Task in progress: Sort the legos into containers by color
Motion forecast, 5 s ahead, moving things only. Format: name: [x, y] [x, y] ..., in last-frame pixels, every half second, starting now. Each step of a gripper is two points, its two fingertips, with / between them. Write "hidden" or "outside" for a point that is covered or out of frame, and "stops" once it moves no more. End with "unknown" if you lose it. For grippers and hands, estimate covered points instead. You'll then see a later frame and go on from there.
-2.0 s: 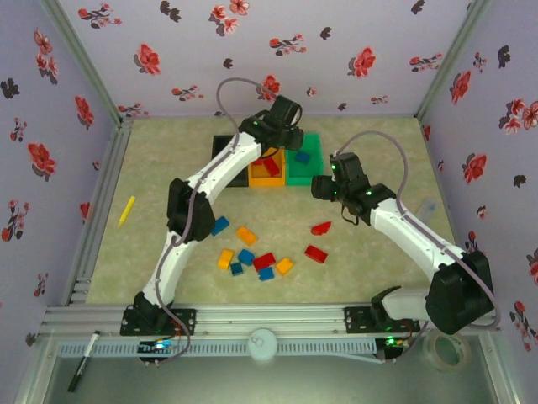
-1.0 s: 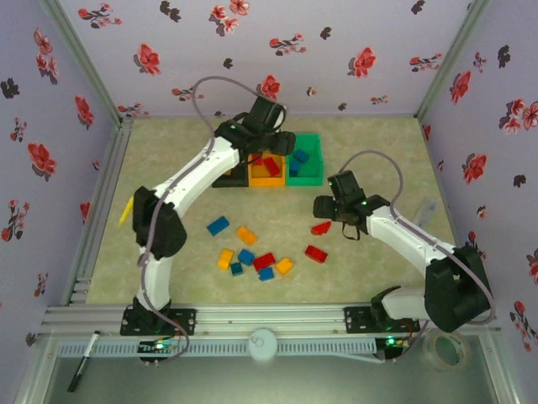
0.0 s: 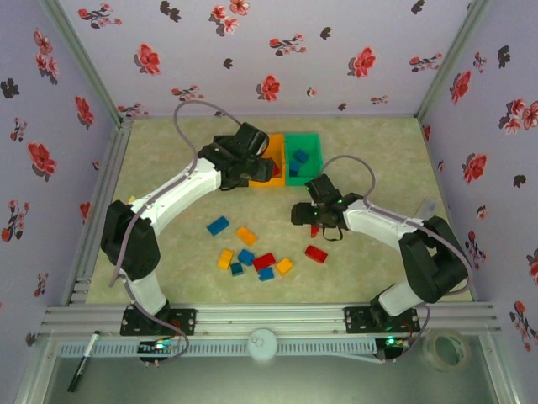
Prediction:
curved red lego: [315, 229] [313, 226] [311, 222] hidden [271, 152] [275, 154] stops
long yellow lego: [246, 236] [246, 236] [246, 236] [246, 236] [246, 236] [246, 236] [246, 236] [246, 236] [248, 236] [248, 220] [247, 204]
robot's left gripper: [250, 167]/[267, 169] [248, 167]/[264, 170] [242, 171]/[258, 174] [230, 183]/[246, 184] [224, 187]/[242, 188] [222, 191]/[241, 192] [219, 224]/[238, 221] [239, 238]/[258, 234] [246, 235]/[263, 233] [250, 233]/[263, 232] [252, 222]/[261, 222]
robot's right gripper: [297, 217]/[318, 218] [309, 224]/[323, 224] [311, 219]/[317, 218] [282, 160]/[288, 160] [268, 139]/[282, 137] [273, 145]/[290, 143] [278, 155]/[295, 152] [285, 174]/[302, 172] [288, 178]/[306, 176] [292, 181]/[310, 180] [294, 181]/[312, 179]

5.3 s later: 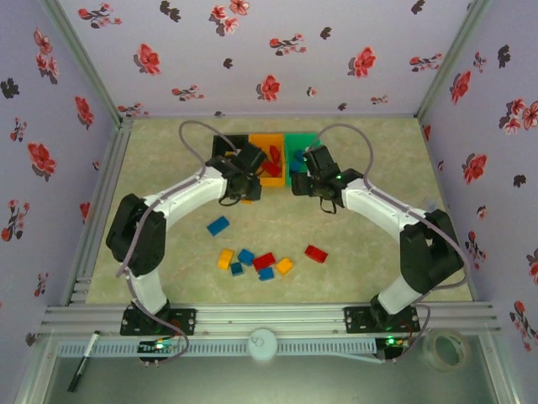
long yellow lego: [247, 194] [230, 159] [233, 166] stops
rectangular red lego: [316, 253] [316, 253] [316, 253] [316, 253] hidden hidden hidden hidden hidden [265, 153] [265, 153]
robot's left gripper: [244, 192]/[253, 193] [223, 150]/[231, 150] [220, 149]/[238, 150] [203, 164]/[222, 164] [199, 172]/[218, 170] [199, 172]/[218, 170] [200, 172]/[217, 170] [202, 176]/[219, 174] [200, 184]/[218, 182] [199, 188]/[217, 187] [200, 197]/[219, 196]
robot's right gripper: [298, 184]/[316, 183] [302, 186]/[320, 185] [303, 188]/[321, 187] [300, 231]/[320, 226] [303, 254]/[325, 246] [308, 256]/[327, 250] [313, 254]/[321, 252] [298, 211]/[306, 210] [269, 153]/[277, 152] [258, 143]/[276, 141] [268, 148]/[286, 146]

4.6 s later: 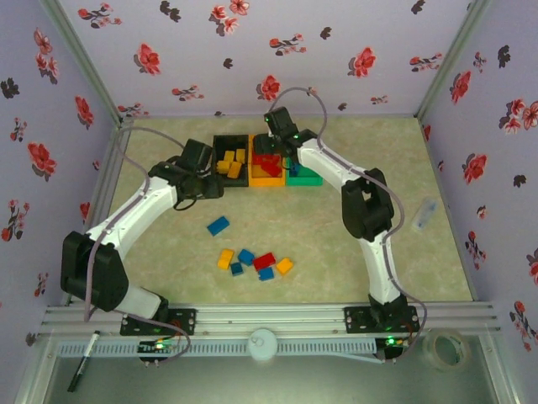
long blue lego: [219, 226] [219, 226] [219, 226] [219, 226] [219, 226] [225, 214] [251, 184] [289, 159] [305, 153] [307, 161] [309, 168]
robot's left gripper: [199, 190]/[217, 188] [200, 199]/[220, 198] [206, 215]/[226, 217] [210, 223]/[227, 226] [212, 226]/[225, 229] [217, 221]/[226, 223] [250, 166]/[258, 166] [287, 144]/[294, 144] [300, 147]/[314, 146] [283, 138]/[300, 139] [245, 157]/[261, 157]
robot's right gripper: [259, 145]/[277, 143] [269, 148]/[288, 146] [278, 160]/[297, 157] [282, 164]/[302, 162] [284, 164]/[304, 162] [290, 168]/[310, 166] [310, 175]/[331, 175] [324, 177]/[346, 178] [325, 181]/[348, 182] [318, 186]/[340, 186] [280, 229]/[300, 221]

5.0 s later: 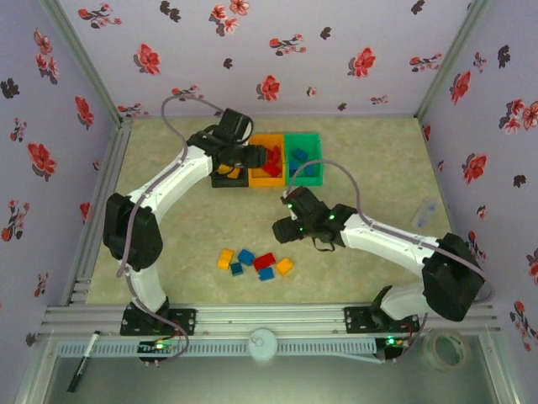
rectangular red lego: [264, 261] hidden hidden hidden hidden hidden hidden [264, 162] [261, 170] stops
robot's left gripper: [244, 158]/[261, 158] [233, 159]/[250, 158] [233, 162]/[249, 162] [232, 162]/[248, 161] [232, 162]/[248, 161] [232, 162]/[248, 162] [223, 171]/[239, 170] [217, 175]/[234, 174] [216, 176]/[233, 175] [224, 215]/[240, 217] [240, 245]/[258, 251]
robot's right gripper: [279, 229]/[299, 222] [262, 261]/[284, 247] [255, 270]/[277, 254] [254, 267]/[273, 253] [264, 263]/[279, 251] [273, 232]/[289, 223] [272, 163]/[289, 159] [259, 149]/[281, 143] [265, 155]/[288, 149] [278, 164]/[302, 159] [280, 165]/[304, 160]

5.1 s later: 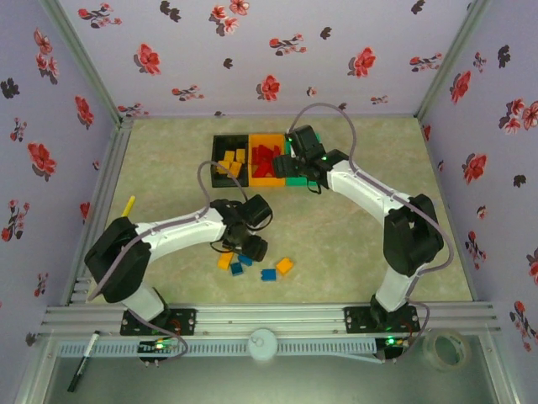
square blue lego: [246, 257] hidden hidden hidden hidden hidden [307, 151] stops
robot's left gripper: [240, 247]/[258, 254] [240, 256]/[255, 262] [242, 239]/[253, 243] [234, 175]/[246, 177] [245, 156]/[257, 157] [275, 136]/[286, 137] [289, 141]/[305, 142] [277, 137]/[295, 139] [241, 159]/[260, 162] [207, 169]/[227, 170] [208, 170]/[227, 170]
robot's right gripper: [280, 165]/[305, 160] [281, 164]/[305, 159] [286, 167]/[310, 162] [294, 176]/[318, 172] [299, 174]/[324, 171] [307, 172]/[332, 170] [310, 174]/[336, 172] [311, 177]/[337, 174] [300, 194]/[326, 188] [280, 240]/[301, 228] [276, 260]/[295, 246]

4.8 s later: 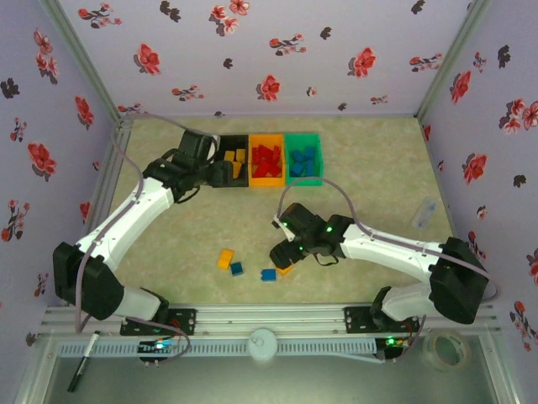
square yellow lego: [284, 266] hidden hidden hidden hidden [235, 145] [229, 139] [231, 145] [236, 156] [236, 161] [236, 162]
robot's left gripper: [207, 169]/[227, 170] [208, 171]/[227, 172] [208, 171]/[227, 172] [208, 172]/[226, 173] [207, 174]/[225, 175] [204, 175]/[222, 175] [202, 177]/[220, 177] [197, 178]/[216, 178] [196, 192]/[215, 191] [207, 224]/[225, 223] [215, 250]/[232, 250]
robot's right gripper: [277, 257]/[296, 242] [276, 269]/[293, 255] [278, 271]/[293, 259] [281, 268]/[291, 260] [265, 211]/[276, 205] [243, 154]/[254, 149] [226, 134]/[236, 129] [219, 137]/[236, 130] [230, 146]/[248, 140] [250, 150]/[269, 144] [261, 170]/[280, 164]

